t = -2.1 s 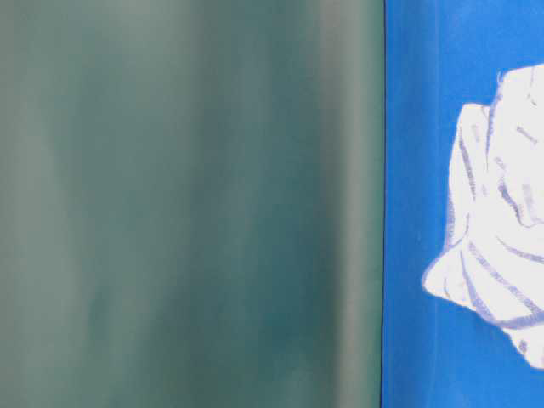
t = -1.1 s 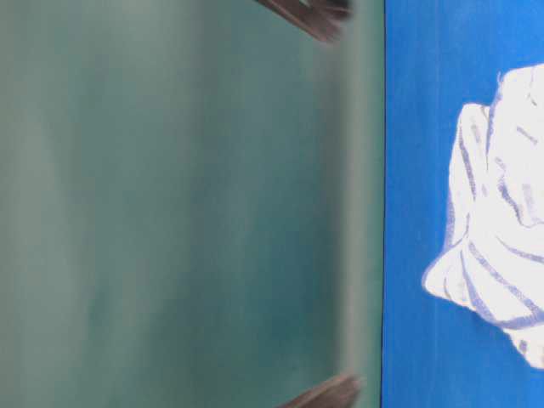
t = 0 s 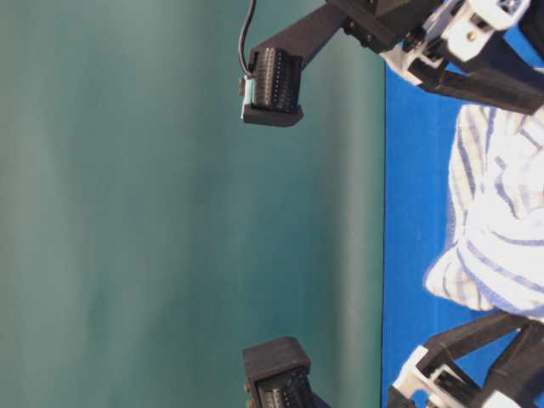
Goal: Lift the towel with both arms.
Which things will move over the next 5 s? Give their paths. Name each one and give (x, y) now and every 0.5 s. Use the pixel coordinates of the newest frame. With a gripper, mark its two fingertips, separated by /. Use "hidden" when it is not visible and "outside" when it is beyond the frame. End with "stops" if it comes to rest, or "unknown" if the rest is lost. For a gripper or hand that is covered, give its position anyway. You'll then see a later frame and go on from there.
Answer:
white towel with blue stripes: (503, 214) (476, 227) (404, 267) (179, 285) (108, 304) (194, 273) (313, 233) (402, 225) (491, 217) (496, 217) (478, 222)
left gripper: (527, 318)/(542, 329) (486, 339)/(494, 340) (352, 392)/(360, 396) outside outside outside outside outside (345, 337)/(376, 355) (438, 334)/(477, 349) (469, 335)/(508, 347)
right gripper: (536, 109)/(542, 100) (484, 110)/(485, 108) (321, 117)/(328, 114) (79, 127)/(86, 122) outside outside outside outside (342, 102)/(365, 98) (438, 101)/(473, 97) (468, 107)/(505, 102)

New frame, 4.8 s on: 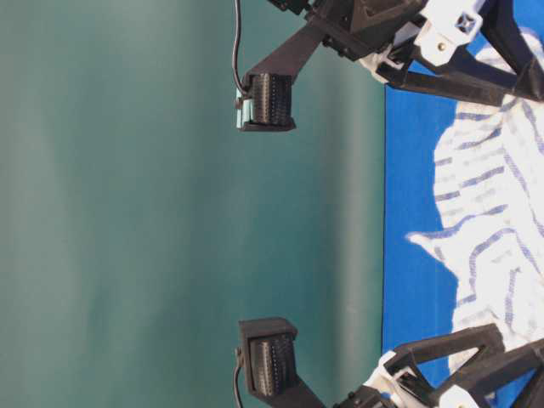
white towel with blue stripes: (497, 217) (445, 231) (393, 245) (234, 253) (144, 255) (259, 255) (374, 255) (455, 253) (479, 251) stops
left gripper: (499, 331)/(542, 344) (417, 342)/(446, 351) (336, 352)/(349, 358) outside outside outside outside (34, 355)/(40, 365) (148, 343)/(156, 364) (353, 331)/(387, 358) (468, 325)/(519, 336)
right gripper: (502, 101)/(542, 96) (409, 116)/(437, 112) (317, 132)/(329, 127) outside outside outside outside (22, 142)/(29, 136) (153, 136)/(162, 131) (354, 131)/(374, 128) (463, 133)/(482, 130)

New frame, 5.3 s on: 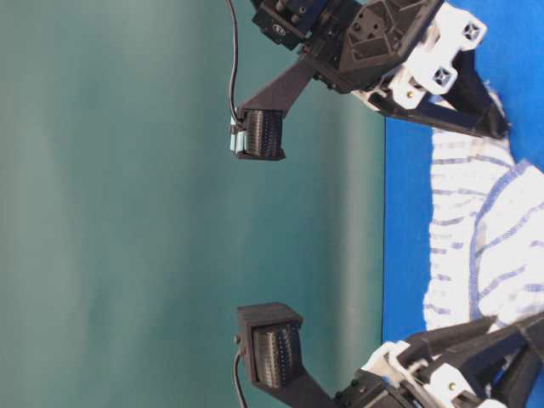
white towel with blue stripes: (479, 251) (459, 248) (349, 248) (185, 251) (102, 268) (106, 259) (489, 229) (491, 221) stops
left gripper: (496, 320)/(542, 317) (460, 326)/(479, 328) (274, 339)/(280, 343) (0, 355)/(4, 360) outside outside outside (5, 352)/(9, 358) (207, 316)/(214, 326) (385, 304)/(422, 312) (500, 304)/(539, 310)
right gripper: (498, 136)/(507, 131) (440, 140)/(447, 136) (272, 149)/(279, 144) (43, 159)/(50, 155) outside outside outside (2, 150)/(7, 144) (214, 136)/(224, 131) (419, 148)/(427, 142) (505, 150)/(515, 147)

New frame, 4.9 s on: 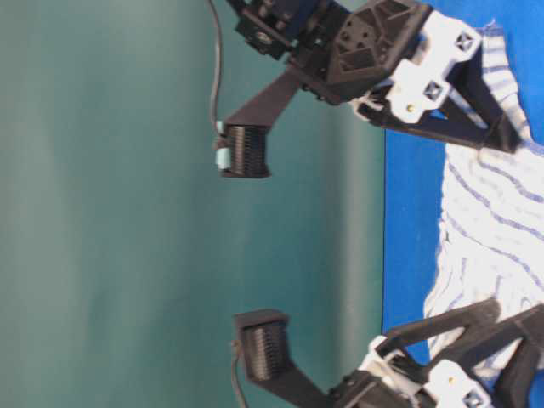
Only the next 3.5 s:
white towel with blue stripes: (491, 221) (491, 219) (488, 218) (363, 250) (120, 259) (73, 279) (133, 243) (395, 110)
left gripper: (496, 305)/(542, 312) (512, 300)/(520, 304) (505, 319)/(512, 324) (260, 345)/(267, 350) outside outside outside outside
right gripper: (507, 150)/(518, 147) (498, 150)/(506, 145) (481, 150)/(489, 146) (253, 163)/(260, 159) outside outside outside outside

